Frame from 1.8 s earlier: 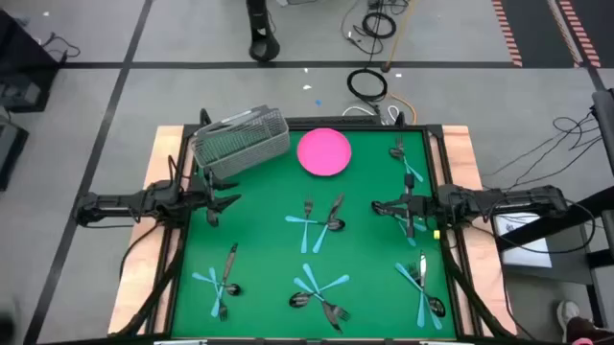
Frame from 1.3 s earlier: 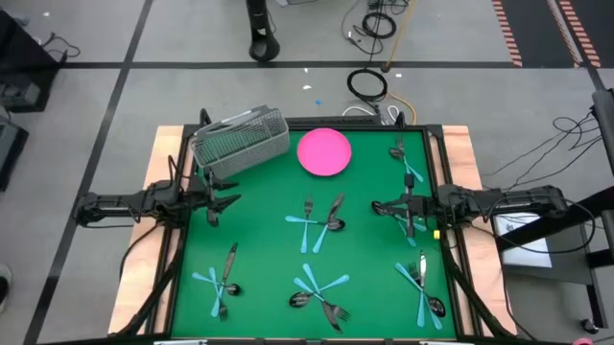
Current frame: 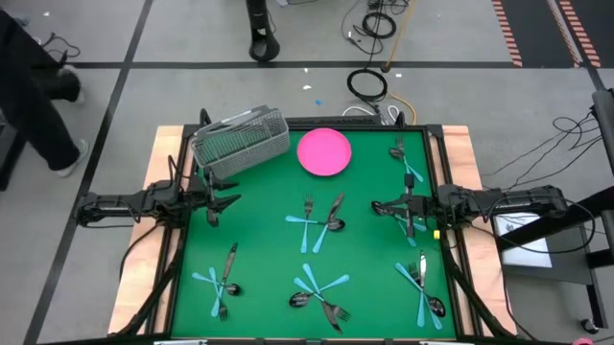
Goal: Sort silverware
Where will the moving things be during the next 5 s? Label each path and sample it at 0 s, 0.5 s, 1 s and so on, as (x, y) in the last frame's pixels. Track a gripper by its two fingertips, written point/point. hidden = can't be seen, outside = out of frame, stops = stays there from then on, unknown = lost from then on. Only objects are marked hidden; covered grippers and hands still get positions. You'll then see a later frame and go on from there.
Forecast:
robot's left gripper: (240, 185)/(242, 197) (240, 185)/(242, 197) (240, 185)/(242, 197) (240, 185)/(242, 197) (238, 182)/(240, 193) (241, 188)/(241, 199) (253, 190)/(253, 203) (270, 192)/(270, 205) (290, 196)/(294, 206) (302, 200)/(310, 208) (304, 205)/(310, 214)
robot's right gripper: (379, 207)/(379, 207) (379, 207)/(379, 207) (379, 207)/(379, 207) (379, 207)/(379, 207) (381, 201)/(381, 201) (385, 197)/(385, 197) (385, 190)/(385, 190) (383, 191)/(383, 191) (380, 193)/(380, 187) (376, 195)/(376, 189) (364, 199)/(365, 193)

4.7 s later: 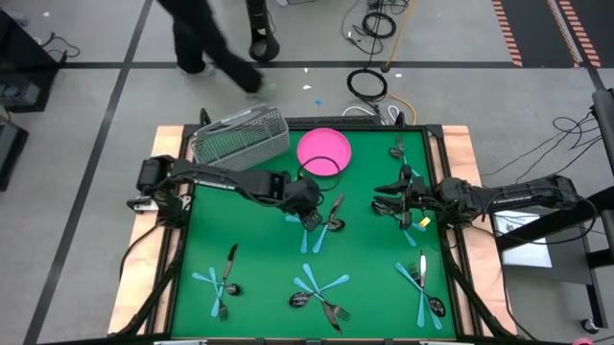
blue-handled fork: (306, 224) (306, 224) (306, 224) (306, 224) (306, 224) (306, 224) (306, 224) (306, 224) (306, 224) (307, 222) (306, 201)
robot's left gripper: (306, 203)/(314, 211) (303, 204)/(309, 214) (305, 212)/(313, 219) (303, 222)/(311, 227) (302, 224)/(310, 229) (302, 224)/(310, 229) (302, 222)/(310, 227) (303, 224)/(309, 227) (305, 225)/(307, 226) (306, 221)/(307, 222) (306, 198)/(307, 199)
robot's right gripper: (373, 197)/(374, 191) (355, 201)/(356, 195) (348, 215)/(350, 208) (349, 220)/(350, 214) (345, 216)/(345, 210) stops

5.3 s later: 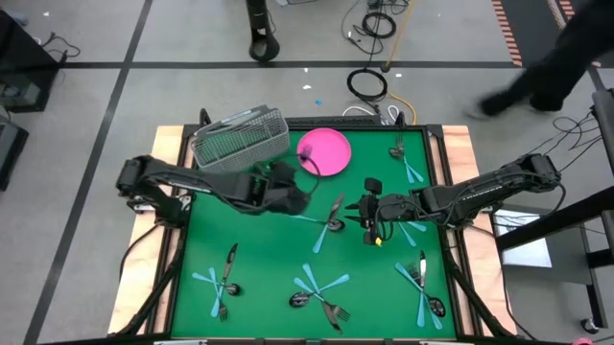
blue-handled fork: (292, 175) (257, 151) (233, 143) (217, 137) (214, 136) (216, 139) (220, 143) (221, 149) (222, 154) stops
robot's left gripper: (292, 173)/(293, 174) (256, 147)/(257, 148) (229, 139)/(231, 139) (215, 131)/(216, 131) (209, 128)/(210, 128) (217, 133)/(218, 132) (219, 135)/(221, 134) (219, 137)/(223, 136) (219, 138)/(225, 137) (236, 139)/(243, 141) (262, 210)/(263, 217)

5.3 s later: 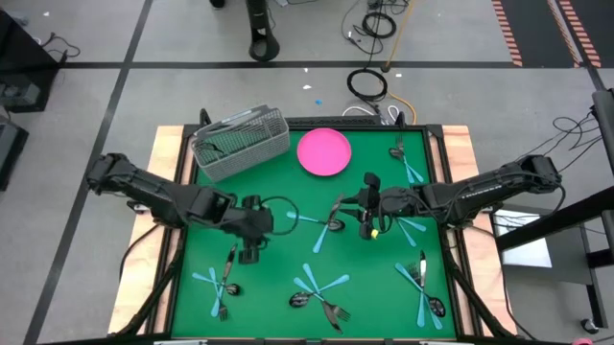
robot's left gripper: (270, 234)/(270, 240) (295, 225)/(295, 232) (323, 217)/(322, 224) (315, 257)/(313, 263) (320, 261)/(318, 267) (326, 277)/(322, 284) (328, 289)/(324, 295) (332, 297)/(329, 303) (326, 300)/(323, 306) stops
robot's right gripper: (339, 210)/(340, 204) (359, 216)/(360, 210) (375, 202)/(378, 196) (371, 204)/(373, 197) (377, 207)/(380, 202) (377, 205)/(380, 199) (377, 206)/(379, 200) (376, 215)/(379, 209) stops

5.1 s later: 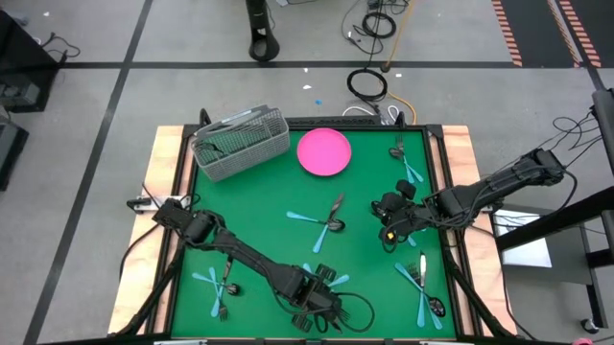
blue-handled fork: (322, 298) (322, 298) (322, 298) (325, 297) (331, 299) (341, 303) (354, 299) (333, 256) (346, 221) (347, 210) (343, 205)
blue-handled spoon: (319, 289) (319, 289) (319, 289) (320, 288) (319, 287) (315, 283) (314, 277) stops
robot's left gripper: (325, 297)/(322, 304) (324, 295)/(321, 301) (324, 296)/(321, 301) (324, 296)/(324, 296) (330, 298)/(330, 298) (340, 302)/(340, 302) (358, 303)/(358, 303) (343, 252)/(343, 252) (312, 215)/(312, 215) (313, 214)/(313, 214) (318, 204)/(319, 204)

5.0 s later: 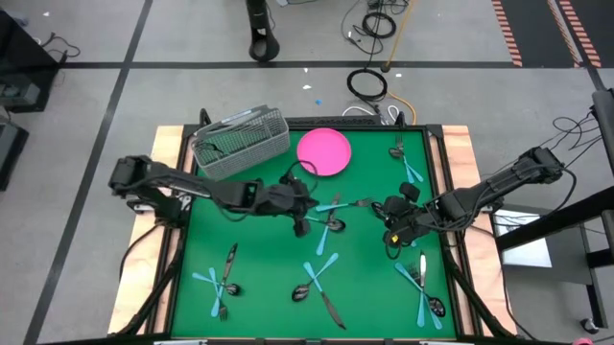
blue-handled fork: (343, 205) (343, 205) (343, 205) (343, 205) (343, 205) (343, 205) (346, 197) (350, 187) (353, 177) (353, 155) (315, 142)
robot's left gripper: (318, 204)/(319, 204) (333, 202)/(333, 203) (338, 192)/(339, 202) (345, 200)/(345, 209) (347, 199)/(347, 208) (345, 200)/(345, 209) (346, 203)/(346, 204) (348, 197)/(348, 197) (355, 177)/(355, 177) (354, 154)/(354, 155) (320, 135)/(321, 136)

